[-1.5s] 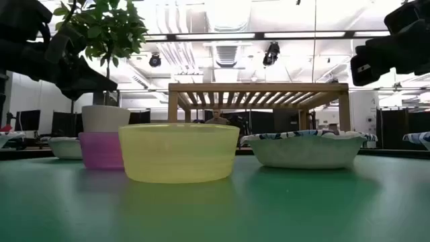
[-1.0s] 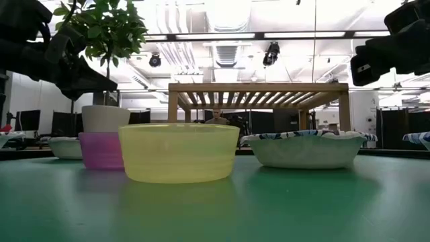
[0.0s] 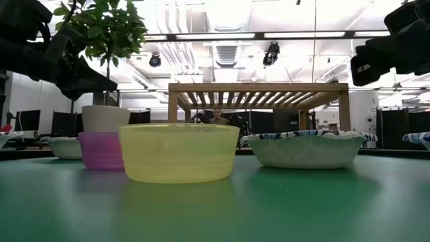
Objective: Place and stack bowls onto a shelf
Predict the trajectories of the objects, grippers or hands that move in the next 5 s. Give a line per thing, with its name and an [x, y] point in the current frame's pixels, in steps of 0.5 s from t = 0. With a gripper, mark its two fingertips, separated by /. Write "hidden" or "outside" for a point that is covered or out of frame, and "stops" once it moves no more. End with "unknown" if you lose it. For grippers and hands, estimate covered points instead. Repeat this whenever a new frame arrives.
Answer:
robot's left gripper: [116, 89]/[116, 89] [116, 89]/[116, 89] [116, 89]/[116, 89] [116, 89]/[116, 89] [116, 89]/[116, 89] [116, 89]/[116, 89] [116, 89]/[116, 89] [122, 36]/[122, 36] [123, 14]/[123, 14] [146, 33]/[146, 33] [108, 71]/[107, 68]
robot's right gripper: [365, 61]/[359, 65] [365, 61]/[359, 65] [365, 61]/[359, 65] [365, 61]/[359, 65] [355, 67]/[350, 70] [346, 45]/[342, 50] [342, 10]/[339, 15] outside outside outside outside

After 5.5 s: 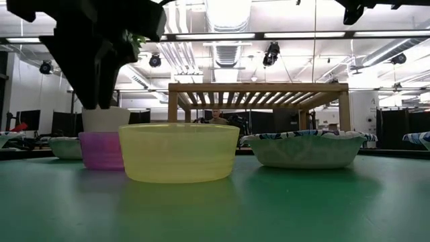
purple plastic bowl: [118, 151] [118, 151] [117, 151] [110, 142] [126, 96] [172, 19] [196, 26] [203, 53] [204, 71] [207, 73] [211, 81]
robot's left gripper: [105, 110]/[93, 111] [108, 131]/[96, 135] [94, 158]/[87, 163] [95, 155]/[95, 155] [110, 93]/[110, 93] outside outside [204, 60]/[204, 60] [209, 69]/[209, 69] [211, 68]/[212, 69] [212, 67]/[214, 68]

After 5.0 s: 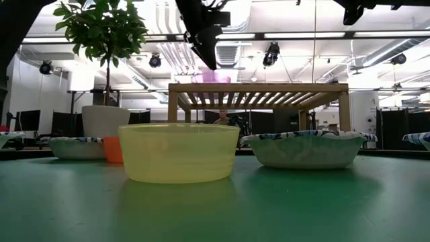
paper bowl with patterned rim: [82, 148] [82, 148] [82, 148] [82, 148] [82, 148] [82, 148] [82, 148] [82, 148] [122, 110] [171, 62] [221, 15]
robot's left gripper: [212, 67]/[214, 68] [191, 69]/[193, 69] [156, 69]/[153, 67] [98, 93]/[95, 92] [78, 121]/[74, 125] [85, 132]/[84, 135] [86, 138]/[85, 144] [77, 153]/[77, 155] [85, 134]/[85, 134] [113, 63]/[113, 63] outside

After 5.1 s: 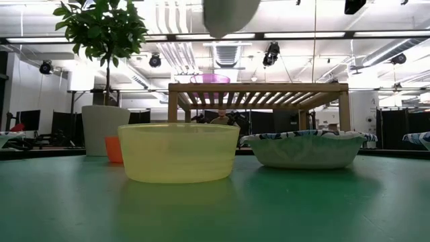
paper bowl with patterned rim: [230, 5] [252, 23] [260, 39] [265, 52] [269, 62] [273, 68] [278, 74] [279, 76] [279, 77] stops
robot's left gripper: outside [257, 26]/[257, 26] [264, 40]/[264, 40] [269, 56]/[269, 56] [267, 61]/[270, 63] [265, 57]/[272, 59] [250, 49]/[255, 52] [239, 16]/[244, 15] outside [168, 15]/[168, 11] [142, 53]/[141, 49]
robot's right gripper: outside outside outside outside outside outside outside [294, 28]/[293, 31] [281, 60]/[282, 61] [280, 64]/[281, 65] [274, 12]/[273, 17]

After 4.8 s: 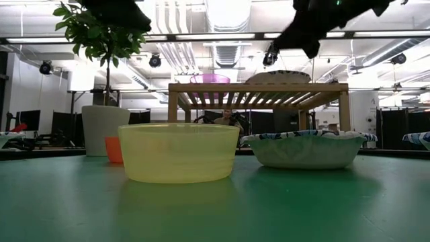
yellow plastic bowl: [179, 153] [179, 153] [179, 153] [179, 153] [179, 153] [179, 153] [179, 153] [183, 141] [184, 153] stops
lime green plastic bowl: hidden hidden hidden hidden hidden hidden hidden hidden hidden [189, 50] [203, 32]
robot's left gripper: [150, 30]/[150, 24] [137, 71]/[136, 70] [130, 57]/[124, 52] [95, 30]/[81, 23] [91, 44]/[78, 40] [93, 43]/[81, 39] [93, 43]/[81, 40] [93, 43]/[81, 39] [94, 42]/[84, 39] stops
robot's right gripper: [272, 40]/[272, 43] outside [240, 14]/[240, 19] [199, 90]/[202, 90] [187, 104]/[190, 104] [179, 98]/[183, 98] [177, 127]/[187, 122] [183, 149]/[189, 145] [183, 133]/[183, 133] [170, 15]/[170, 15] [192, 30]/[192, 30]

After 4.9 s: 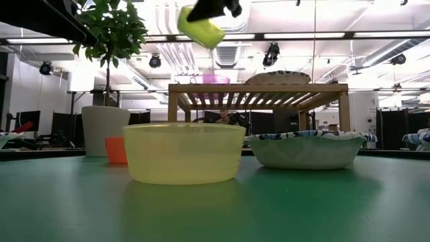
lime green plastic bowl: [201, 28] [210, 51] [212, 68] [210, 77] stops
robot's left gripper: [96, 41]/[86, 38] [96, 41]/[86, 38] [96, 41]/[86, 38] [96, 41]/[86, 38] [97, 41]/[88, 38] [97, 40]/[88, 37] [101, 21]/[92, 13] stops
robot's right gripper: [189, 19]/[189, 19] [201, 48]/[201, 48] [198, 57]/[201, 57] [193, 42]/[198, 43] [182, 15]/[183, 16] outside/[191, 10] [294, 52]/[300, 66] [335, 105]/[320, 105] [295, 126]/[285, 121] [292, 112]/[286, 112] [314, 159]/[308, 155]

